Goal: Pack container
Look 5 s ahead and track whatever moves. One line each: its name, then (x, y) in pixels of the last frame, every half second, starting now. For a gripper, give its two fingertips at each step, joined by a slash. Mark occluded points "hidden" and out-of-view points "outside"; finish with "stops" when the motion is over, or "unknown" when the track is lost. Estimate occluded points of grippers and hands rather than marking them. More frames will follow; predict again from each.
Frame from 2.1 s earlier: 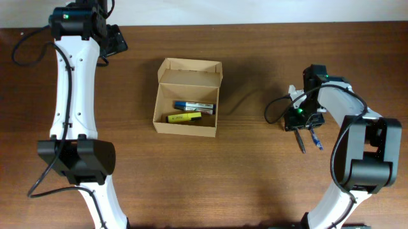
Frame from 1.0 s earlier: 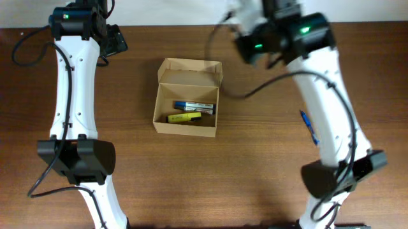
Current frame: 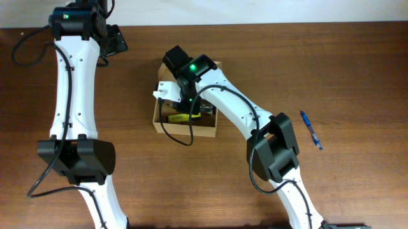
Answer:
black pen: (189, 108) (191, 112) (194, 111) (199, 111) stops
blue pen: (311, 130) (311, 130) (311, 130) (311, 130) (311, 130) (308, 125) (286, 92) (212, 65) (199, 91) (188, 113) (187, 119)
robot's right gripper: (185, 108)/(185, 108) (186, 122)/(189, 107) (225, 47)/(245, 28) (307, 88)/(327, 84) (300, 128)/(319, 125) (310, 132)/(310, 132) (297, 72)/(297, 72) (206, 77)/(206, 76) (194, 107)/(194, 107) (190, 113)/(190, 113) (186, 123)/(192, 107)

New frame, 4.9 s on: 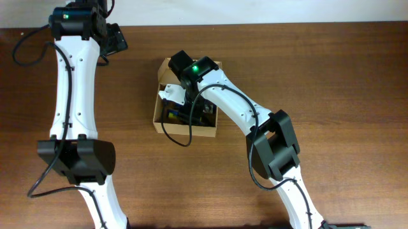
blue pen: (187, 119) (186, 121) hidden hidden hidden hidden hidden (181, 122) (177, 125) hidden hidden
cardboard box with hinged lid: (188, 98) (188, 98) (188, 98) (188, 98) (188, 98) (188, 96) (189, 92) (189, 86) (186, 90) (183, 99) (181, 108)
robot's left gripper: (80, 59)/(113, 46) (110, 58)/(110, 58) (135, 64)/(135, 64) (150, 77)/(150, 77) (156, 79)/(156, 79) (160, 76)/(160, 76) (164, 67)/(164, 67) (161, 57)/(161, 57) (159, 58)/(159, 58) (161, 59)/(161, 59) (155, 61)/(155, 61)
robot's right gripper: (186, 124)/(191, 107) (194, 79)/(206, 67) (251, 50)/(258, 50) (249, 64)/(251, 67) (232, 79)/(234, 81) (221, 82)/(221, 82) (217, 75)/(217, 75) (213, 72)/(213, 72) (209, 68)/(209, 68) (211, 69)/(211, 69) (205, 82)/(205, 82)

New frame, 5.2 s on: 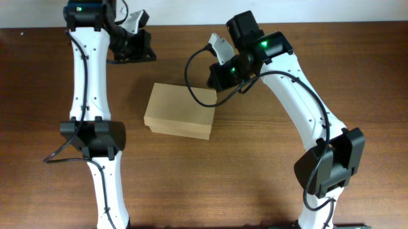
robot's left gripper: (156, 58)/(156, 58) (157, 79)/(157, 79) (158, 105)/(158, 105) (158, 106)/(158, 106) (156, 106)/(156, 106) (126, 41)/(126, 41) (63, 23)/(63, 23) (75, 88)/(75, 88) (126, 88)/(126, 88) (103, 90)/(146, 97) (103, 90)/(146, 97)
robot's right gripper: (209, 85)/(209, 85) (207, 102)/(207, 102) (211, 110)/(211, 110) (212, 114)/(212, 114) (212, 113)/(212, 113) (254, 42)/(254, 42) outside outside (348, 117)/(348, 117) (321, 120)/(371, 114) (321, 120)/(371, 114)

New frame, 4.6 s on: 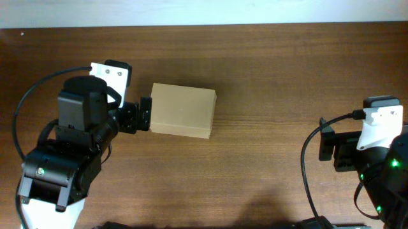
robot's left gripper: (103, 90)/(146, 97) (103, 90)/(146, 97) (103, 91)/(146, 97) (103, 91)/(146, 97) (103, 91)/(146, 97) (103, 91)/(146, 97) (103, 91)/(146, 97) (76, 109)/(121, 109) (69, 128)/(110, 119) (83, 142)/(120, 134) (91, 146)/(126, 139)
robot's right gripper: (321, 120)/(371, 114) (321, 120)/(371, 114) (332, 121)/(384, 119) (297, 142)/(335, 140) (285, 147)/(319, 145) (282, 149)/(315, 147) stops

